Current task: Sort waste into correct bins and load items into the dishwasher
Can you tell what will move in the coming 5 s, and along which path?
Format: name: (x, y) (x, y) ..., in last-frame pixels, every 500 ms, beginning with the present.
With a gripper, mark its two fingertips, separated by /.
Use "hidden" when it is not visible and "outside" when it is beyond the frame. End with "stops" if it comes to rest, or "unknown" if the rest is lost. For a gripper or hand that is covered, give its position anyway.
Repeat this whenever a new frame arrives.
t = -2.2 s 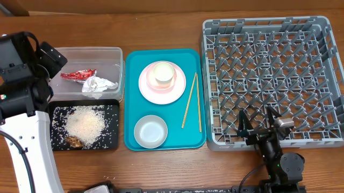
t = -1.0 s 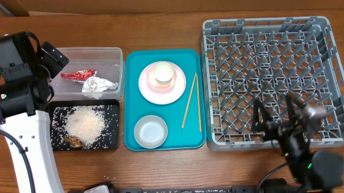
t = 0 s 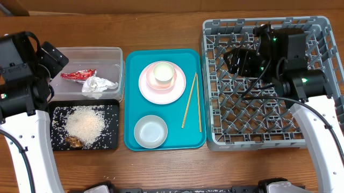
white cup: (163, 73) (163, 73) (163, 73) (163, 73) (162, 68) (159, 57) (156, 45) (171, 46) (193, 55) (197, 58) (199, 60)
robot's left gripper: (29, 79)/(53, 54) (24, 69)/(48, 43) (101, 59)/(123, 44) (157, 63)/(166, 60) (154, 75)/(162, 73) (155, 76)/(155, 76) (143, 50)/(143, 50) (162, 46)/(162, 46) (182, 53)/(182, 53) (187, 56)/(187, 56) (191, 60)/(191, 60)
robot's right gripper: (224, 56)/(245, 58) (231, 58)/(256, 61) (232, 59)/(258, 63) (232, 60)/(259, 63) (232, 61)/(259, 64) (232, 61)/(259, 65) (221, 59)/(246, 60) (202, 69)/(209, 53) (206, 82)/(204, 60) (204, 79)/(204, 56) (204, 77)/(204, 54)

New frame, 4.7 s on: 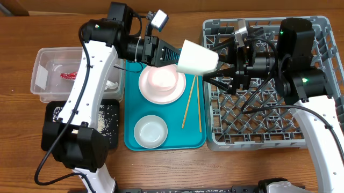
white cup: (197, 58) (200, 60) (202, 57) (216, 50) (237, 46) (237, 47) (237, 46) (237, 45) (236, 47) stops
robot's left gripper: (187, 57)/(187, 57) (191, 60)/(191, 60) (190, 61)/(190, 60) (153, 57)/(158, 53) (150, 66)/(159, 64) (149, 68)/(158, 65) (149, 68)/(158, 66) (149, 69)/(158, 66) (149, 69)/(158, 66) (150, 69)/(155, 67) (111, 58)/(120, 55)
robot's right gripper: (204, 78)/(205, 55) (203, 75)/(203, 54) (203, 69)/(203, 57) (216, 53)/(228, 50) (231, 55)/(245, 56) (232, 53)/(246, 54) (232, 45)/(246, 46) (231, 50)/(245, 51) (228, 50)/(248, 51) (229, 46)/(247, 47) (184, 75)/(195, 73)

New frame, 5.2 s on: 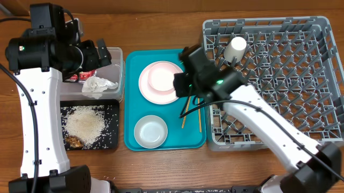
wooden chopstick: (189, 100) (189, 100) (189, 100) (189, 100) (189, 100) (191, 97) (194, 84) (210, 68) (222, 70) (214, 82) hidden
robot's right gripper: (175, 85)/(185, 84) (166, 100)/(191, 99) (179, 99)/(186, 101) (185, 99)/(192, 102) (186, 105)/(190, 106) (191, 106)/(191, 106) (191, 92)/(191, 92) (219, 78)/(219, 78) (223, 74)/(223, 74) (211, 77)/(226, 75) (174, 93)/(187, 89)

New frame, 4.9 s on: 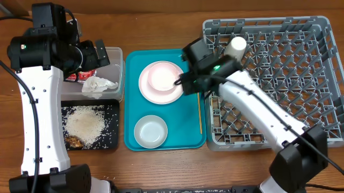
robot's right gripper: (181, 87)/(195, 83) (175, 99)/(187, 97) (184, 110)/(197, 107) (184, 110)/(198, 108) (186, 110)/(201, 108) (184, 111)/(202, 110) (183, 111)/(200, 111) (187, 111)/(196, 111) (191, 110)/(196, 110) stops

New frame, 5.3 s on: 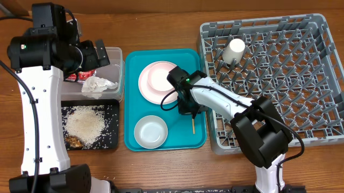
wooden chopstick: (192, 105) (192, 101) (205, 79) (216, 64) (220, 62) (218, 80) stops
robot's right gripper: (192, 111)/(193, 111) (193, 110)/(193, 110) (200, 85)/(201, 85) (227, 68)/(227, 68) (221, 70)/(221, 70) (215, 76)/(225, 75) (207, 78)/(216, 78) (207, 84)/(211, 84) (207, 80)/(208, 81) (206, 77)/(215, 77) (174, 74)/(183, 72)

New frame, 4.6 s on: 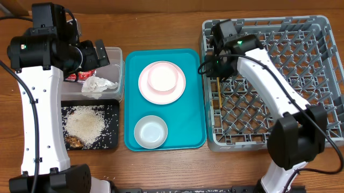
robot's right gripper: (206, 72)/(215, 72) (162, 77)/(171, 74) (143, 89)/(153, 84) (144, 89)/(153, 83) (148, 85)/(157, 81) (151, 84)/(160, 79) (154, 88)/(163, 83) (152, 86)/(161, 81) (148, 84)/(157, 79) (143, 89)/(152, 84) (148, 90)/(156, 85)

